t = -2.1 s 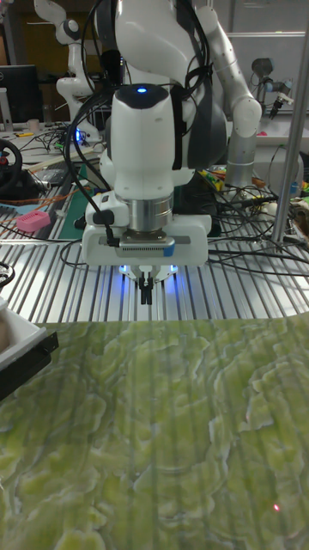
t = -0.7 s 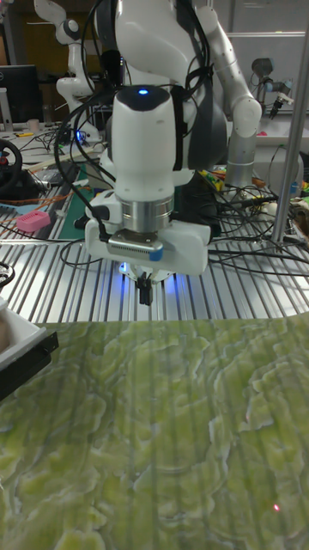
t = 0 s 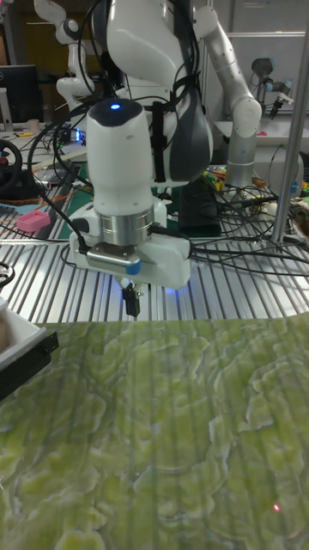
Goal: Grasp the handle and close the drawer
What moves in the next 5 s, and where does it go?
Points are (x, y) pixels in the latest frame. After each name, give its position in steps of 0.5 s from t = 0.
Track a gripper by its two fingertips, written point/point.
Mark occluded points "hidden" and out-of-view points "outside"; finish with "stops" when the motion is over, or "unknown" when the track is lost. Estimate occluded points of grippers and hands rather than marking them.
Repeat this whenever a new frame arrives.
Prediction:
robot gripper: (129, 314)/(135, 316) (129, 315)/(134, 316) (127, 316)/(133, 318) (126, 317)/(131, 319) (124, 318)/(129, 320) (120, 319)/(125, 322) (106, 324)/(112, 326) (98, 324)/(103, 327) (92, 322)/(97, 325) (81, 322)/(85, 325) (70, 323)/(75, 326)

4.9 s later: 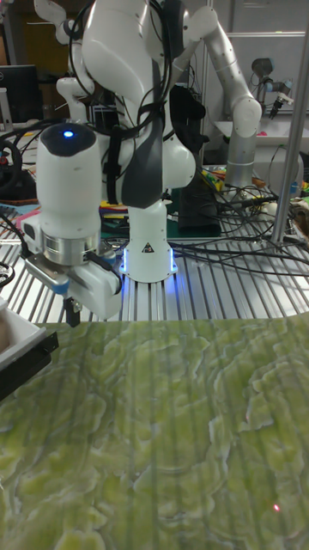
robot gripper: (70, 323)/(75, 326) (67, 324)/(72, 327) (64, 325)/(69, 328) (61, 326)/(66, 329) (58, 326)/(63, 329) (55, 327)/(60, 330) (54, 327)/(59, 330) (53, 327)/(58, 330) (53, 327)/(58, 330) (56, 326)/(61, 329) (52, 322)/(66, 333)

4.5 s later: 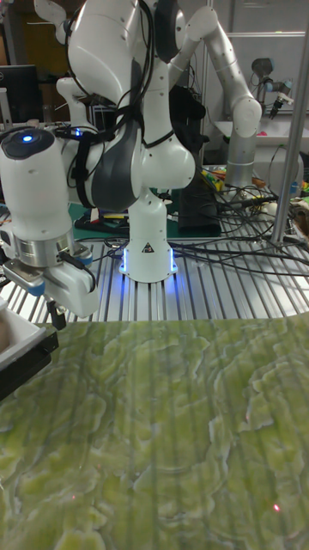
robot gripper: (56, 326)/(61, 329) (52, 322)/(66, 333) (48, 319)/(70, 336) (43, 315)/(75, 339) (45, 318)/(77, 341) (45, 322)/(77, 344) (44, 325)/(76, 348) (44, 326)/(76, 350) (44, 326)/(76, 351) (45, 328)/(75, 350) (50, 332)/(69, 346)

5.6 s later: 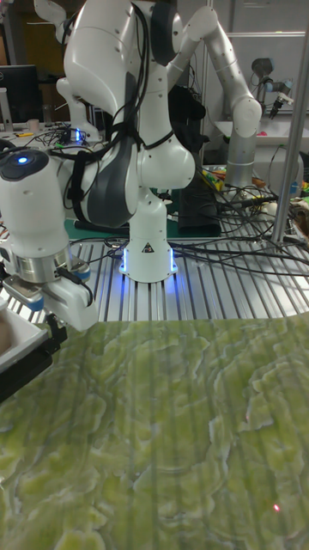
white drawer with black handle: (21, 354) (20, 354) (19, 353) (17, 351) (16, 349) (15, 347) (14, 345) (13, 342) (12, 340) stops
robot gripper: (56, 338)/(62, 341) (54, 338)/(59, 342) (51, 338)/(56, 342) (49, 337)/(54, 340) (46, 335)/(52, 339) (43, 332)/(48, 335) (40, 329)/(46, 332) (39, 325)/(44, 328) (37, 322)/(43, 325) stops

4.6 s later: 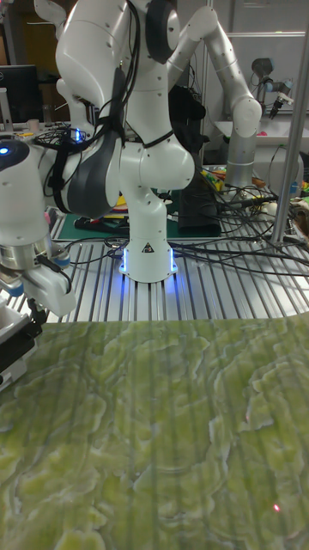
white drawer with black handle: (12, 339) (12, 340) (11, 340) (11, 340) (11, 340) (11, 339) (8, 335) (6, 330) (5, 327) stops
robot gripper: (37, 321)/(42, 324) (35, 322)/(40, 325) (34, 322)/(39, 325) (34, 322)/(39, 325) (34, 322)/(39, 325) (32, 322)/(38, 325) (25, 319)/(30, 322) (19, 314)/(25, 317) (16, 312)/(21, 315) stops

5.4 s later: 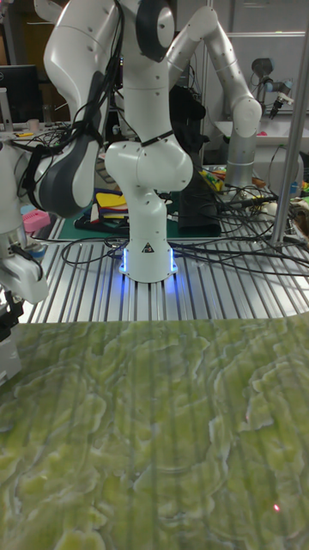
robot gripper: (14, 312)/(19, 316) (13, 312)/(19, 315) (13, 311)/(18, 314) outside outside outside outside outside outside outside (0, 297)/(0, 318)

